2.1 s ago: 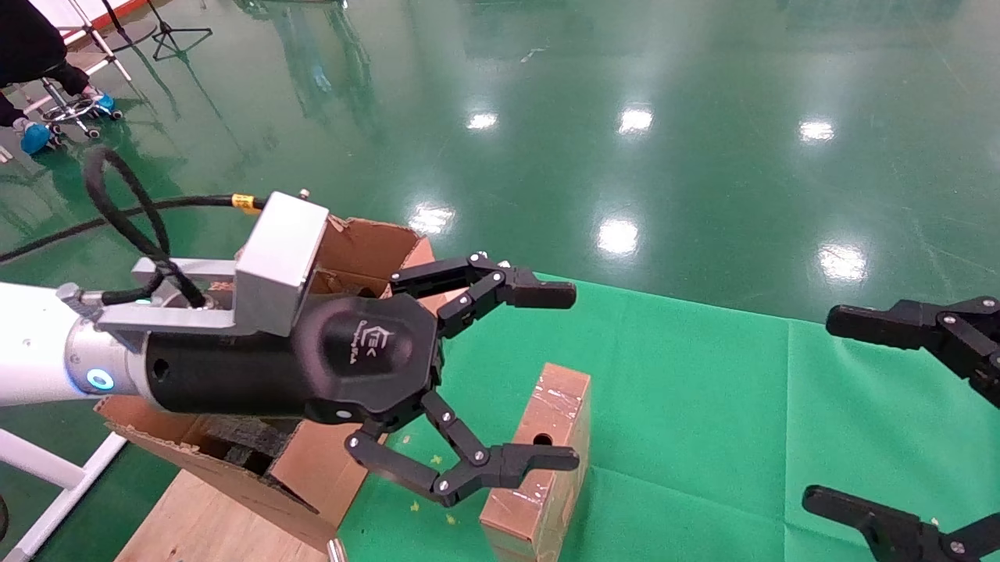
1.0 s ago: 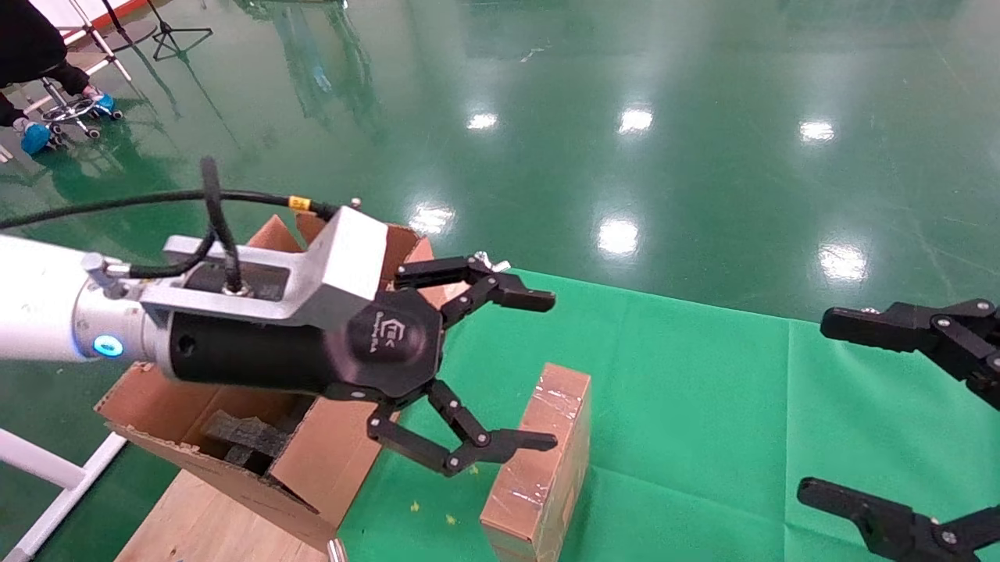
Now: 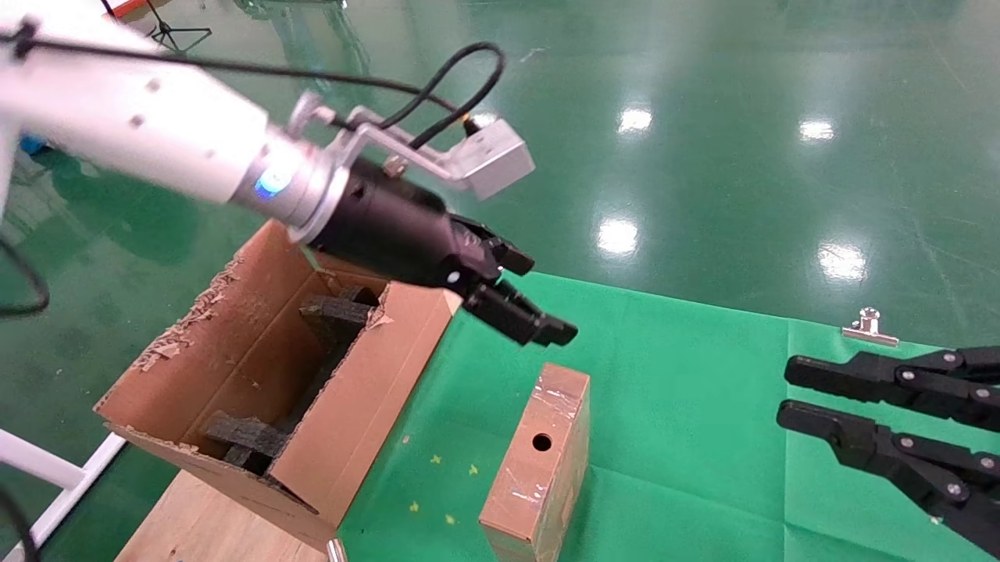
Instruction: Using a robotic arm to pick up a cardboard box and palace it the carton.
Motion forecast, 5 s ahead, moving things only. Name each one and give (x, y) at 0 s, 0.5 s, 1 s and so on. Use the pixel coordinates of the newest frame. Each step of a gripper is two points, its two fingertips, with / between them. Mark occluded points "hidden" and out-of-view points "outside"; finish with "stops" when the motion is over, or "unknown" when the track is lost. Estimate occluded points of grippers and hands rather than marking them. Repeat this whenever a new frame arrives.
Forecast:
small taped cardboard box: (541, 471) (541, 471) (541, 471) (541, 471) (541, 471) (539, 472) (536, 473) (533, 429) (437, 191) (277, 217) (236, 306)
robot's left gripper: (571, 351)/(544, 291) (576, 422)/(536, 366) (585, 478)/(542, 416) (581, 485)/(540, 423) (583, 487)/(544, 423) (583, 487)/(544, 425) (580, 481)/(549, 432) (569, 405)/(556, 380) (457, 166)/(446, 150) (278, 198)/(267, 187) (245, 277)/(233, 270)
robot's right gripper: (935, 469)/(941, 416) (933, 448)/(935, 434) (933, 445)/(934, 437) (933, 445)/(934, 436) (934, 445)/(934, 436) (934, 448)/(935, 433) (937, 475)/(944, 411) (958, 520)/(968, 386) (982, 552)/(991, 373) stops

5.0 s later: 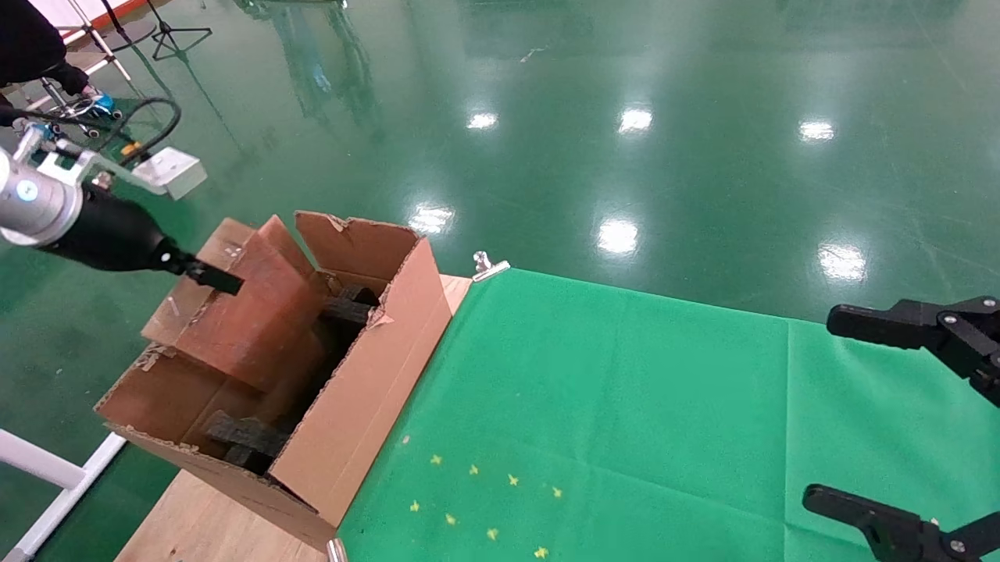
small taped cardboard box: (236, 306) (239, 340) (228, 343) (246, 360) (252, 365) (298, 392) stops
large open carton: (284, 376) (283, 376) (264, 370) (281, 375) stops
robot's left gripper: (245, 277)/(233, 270) (230, 309)/(218, 301) (233, 321)/(221, 314) (253, 347)/(243, 341) (259, 352)/(248, 346) (251, 320)/(228, 308) (293, 257)/(258, 233) (355, 270)/(321, 241) (459, 296)/(432, 259) (531, 322)/(510, 267) (568, 375)/(557, 281)

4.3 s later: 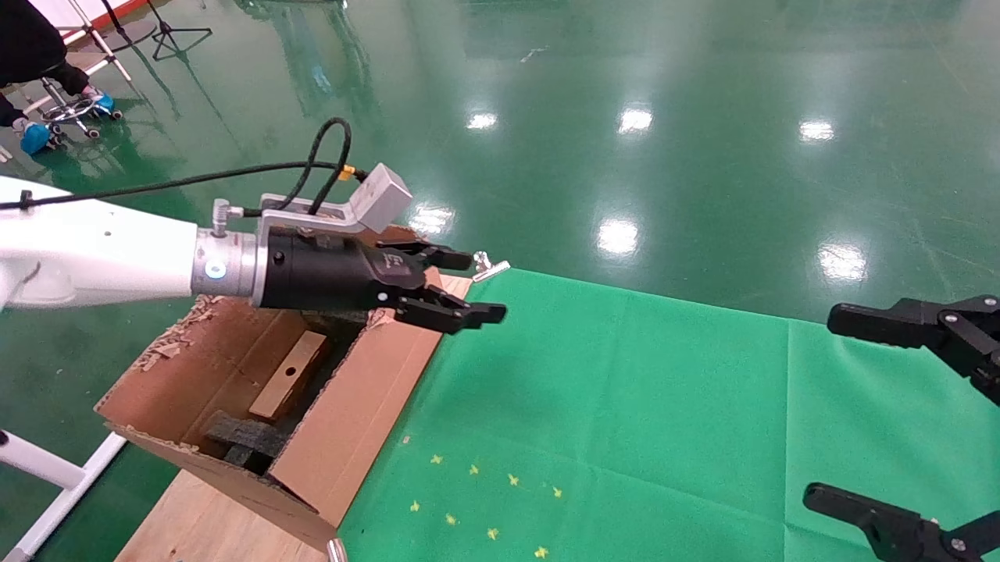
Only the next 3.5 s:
robot's left gripper: (506, 311)/(482, 265) (557, 348)/(542, 273) (571, 434)/(569, 304) (568, 459)/(570, 315) (569, 449)/(570, 310) stops

